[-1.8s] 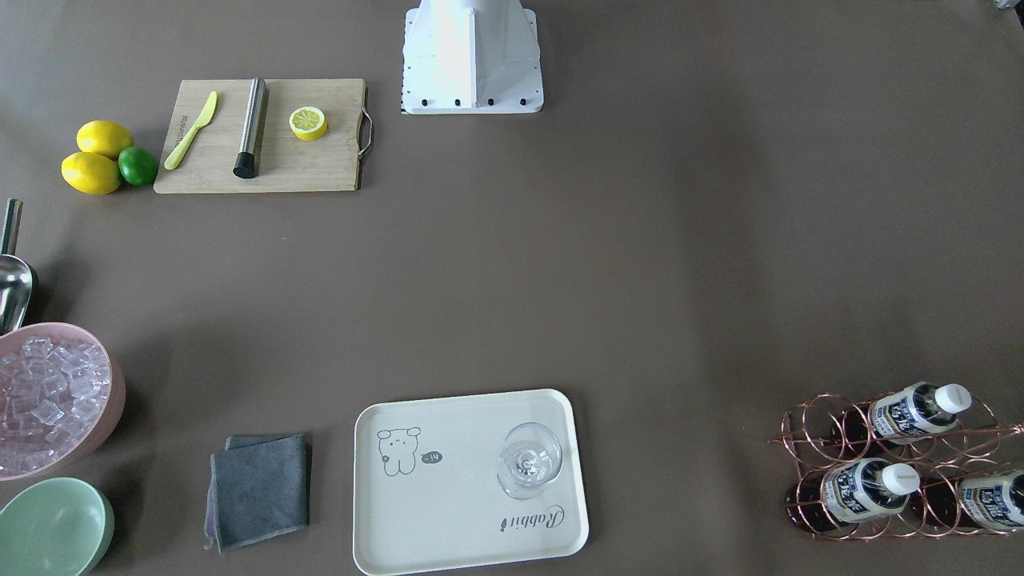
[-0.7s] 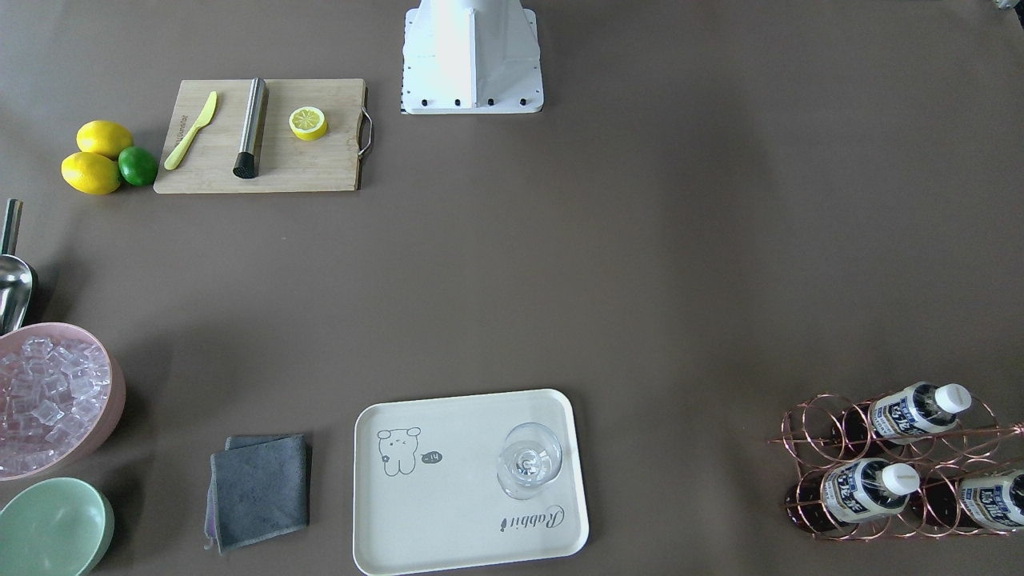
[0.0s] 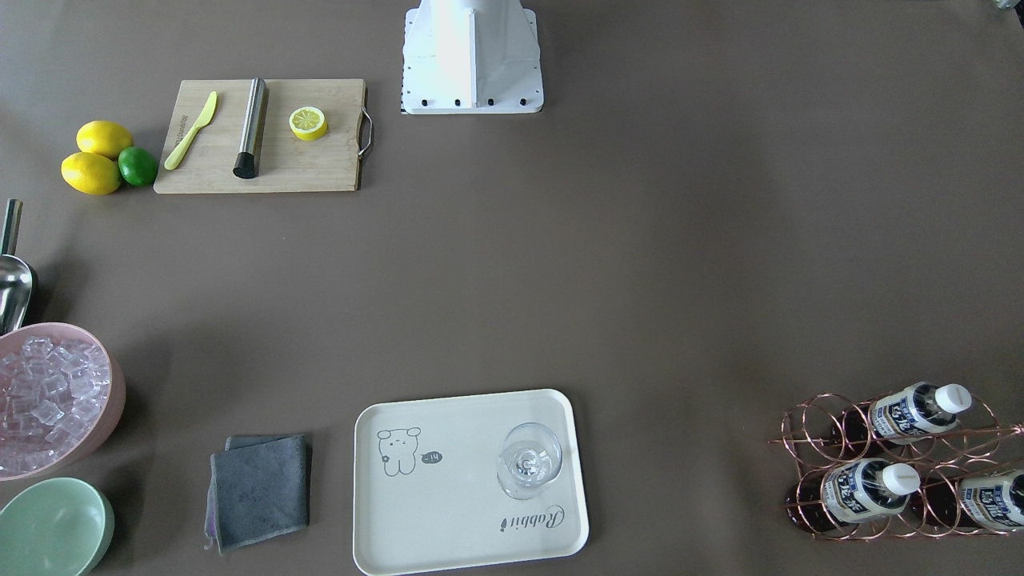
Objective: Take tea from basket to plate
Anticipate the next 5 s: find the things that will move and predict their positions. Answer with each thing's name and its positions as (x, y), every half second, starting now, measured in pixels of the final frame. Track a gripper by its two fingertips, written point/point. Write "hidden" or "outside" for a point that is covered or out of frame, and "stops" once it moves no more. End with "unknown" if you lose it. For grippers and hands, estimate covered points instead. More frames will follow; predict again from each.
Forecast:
copper wire basket: (899, 466) (899, 466) (899, 466) (899, 466) (899, 466) (899, 466) (899, 466) (899, 466) (905, 455) (914, 438) (894, 402)
tea bottle with white cap: (851, 494) (851, 494) (851, 494) (851, 494) (851, 494) (851, 494) (851, 494) (851, 494) (860, 486) (872, 475) (854, 442)
tea bottle with white cap: (899, 418) (899, 418) (899, 418) (899, 418) (899, 418) (899, 418) (899, 418) (899, 418) (909, 406) (924, 388) (904, 355)
tea bottle with white cap: (979, 502) (979, 502) (979, 502) (979, 502) (979, 502) (979, 502) (979, 502) (979, 502) (986, 493) (997, 479) (978, 438)
robot's left gripper: outside outside outside outside/(1016, 321) outside outside outside outside outside outside outside

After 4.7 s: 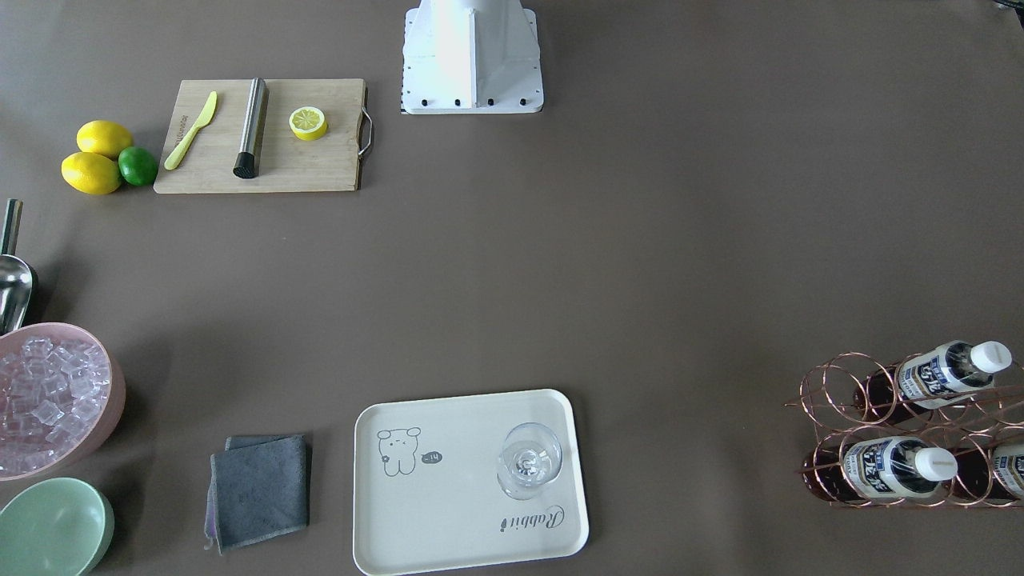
copper wire basket: (918, 430) (871, 376) (824, 321) (754, 283) (658, 246) (620, 235) (563, 218) (505, 201) (481, 189) (476, 188) (471, 191)
tea bottle with white cap: (878, 469) (832, 417) (785, 365) (715, 327) (612, 282) (562, 271) (505, 252) (448, 233) (422, 222) (416, 221) (413, 223)
tea bottle with white cap: (931, 379) (878, 331) (825, 283) (757, 247) (664, 212) (622, 206) (564, 189) (506, 172) (478, 161) (469, 159) (464, 160)
tea bottle with white cap: (1002, 472) (956, 406) (910, 341) (842, 295) (735, 269) (693, 262) (633, 242) (573, 222) (546, 207) (538, 202) (533, 203)
robot's left gripper: outside outside (1001, 240)/(984, 223) (883, 213)/(871, 197) (764, 182)/(755, 167) (662, 165)/(658, 151) (601, 149)/(597, 135) (534, 122)/(531, 108) (486, 105)/(483, 92) (476, 101)/(472, 88) (473, 106)/(470, 93)

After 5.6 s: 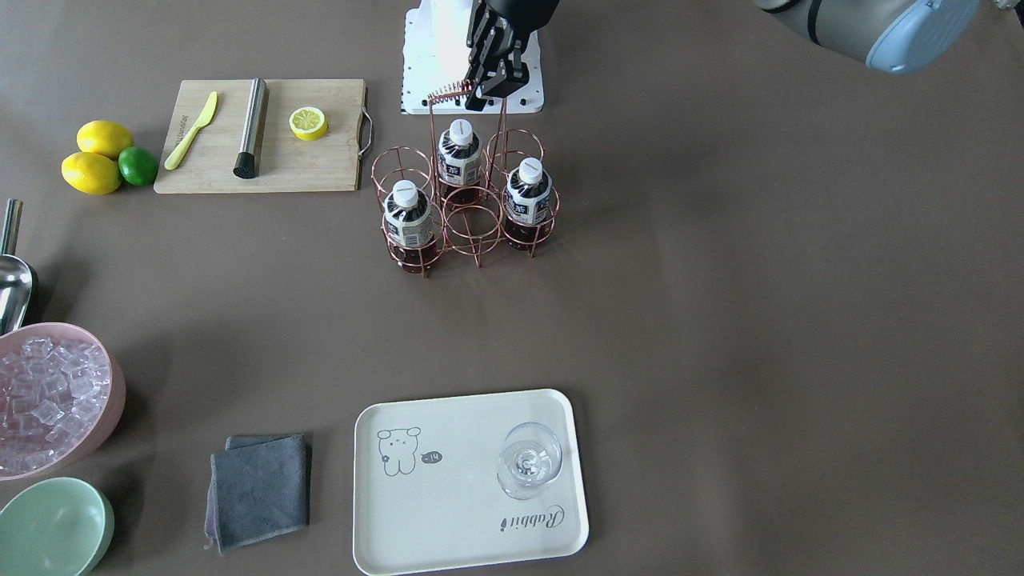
tea bottle with white cap: (410, 226) (410, 226) (410, 226) (410, 226) (410, 226) (410, 226) (410, 226) (409, 221) (408, 212) (407, 203) (400, 197)
robot's right gripper: outside (17, 206)/outside (220, 216)/(165, 190) (368, 205)/(309, 180) (402, 195)/(348, 174) (426, 198)/(373, 176) (433, 199)/(386, 180) (429, 197)/(389, 181) (421, 194)/(399, 185) (419, 178)/(398, 169) (418, 123)/(396, 111)

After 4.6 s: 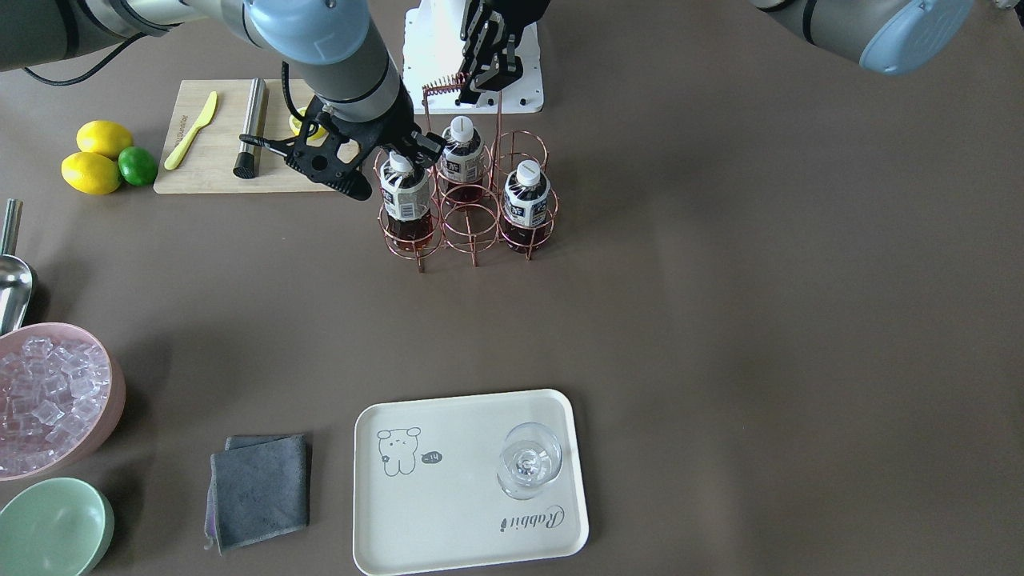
copper wire basket: (467, 192) (467, 193) (467, 194) (468, 194) (471, 192) (475, 189) (548, 221) (633, 259) (700, 297) (767, 336) (843, 399)
tea bottle with white cap: (406, 202) (399, 196) (391, 191) (386, 218) (389, 326) (392, 433) (393, 457) (395, 467) (395, 475) stops
tea bottle with white cap: (462, 158) (460, 161) (458, 163) (458, 164) (466, 161) (474, 159) (548, 187) (634, 221) (702, 259) (770, 299) (854, 361)
tea bottle with white cap: (526, 205) (526, 205) (525, 205) (528, 204) (539, 203) (550, 202) (633, 228) (728, 259) (797, 305) (865, 353) (932, 426)
robot's left gripper: (467, 104)/(464, 91) (467, 105)/(463, 92) (466, 105)/(463, 92) (466, 103)/(463, 91) (470, 97)/(466, 84) (508, 85)/(502, 72) (592, 98)/(583, 84) (729, 149)/(715, 135) (843, 226)/(827, 210) (976, 276)/(957, 258) outside
robot's right gripper: (420, 165)/(399, 155) (416, 116)/(393, 104) (419, 102)/(395, 91) (403, 172)/(377, 159) (421, 326)/(395, 314) (398, 402)/(373, 390) (393, 426)/(368, 416) (409, 420)/(383, 410) (444, 418)/(373, 393) (465, 359)/(391, 338) (372, 301)/(301, 291)

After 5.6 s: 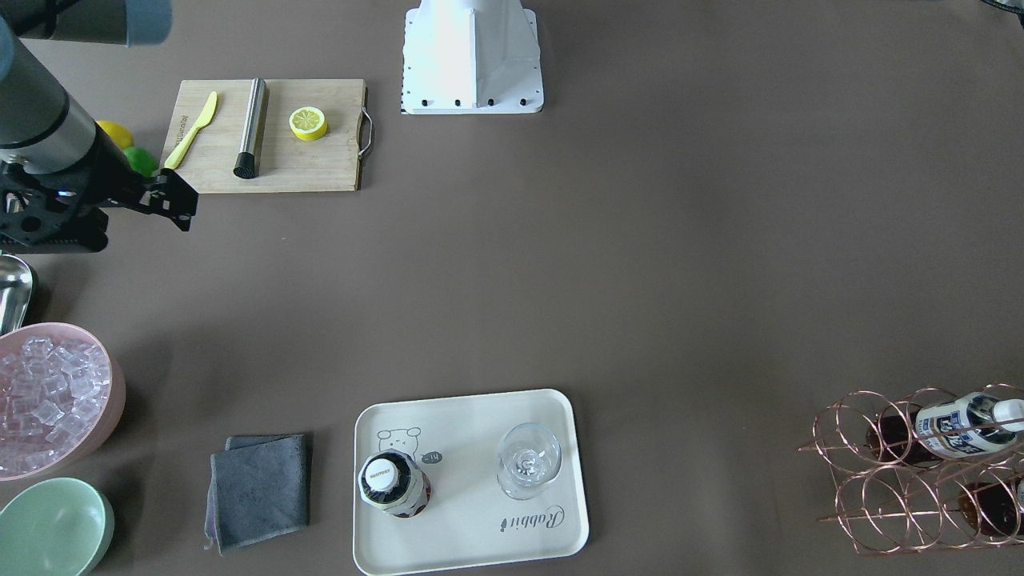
copper wire basket: (928, 469) (923, 469) (918, 470) (905, 460) (895, 451) stops
tea bottle with white cap: (947, 429) (942, 430) (937, 431) (924, 426) (908, 419) (898, 415) stops
tea bottle with white cap: (1008, 507) (1003, 506) (998, 505) (985, 497) (974, 486) (970, 478) (970, 477) (970, 478) (971, 483) stops
robot's right gripper: (191, 227)/(115, 228) outside outside outside outside outside outside outside outside stops

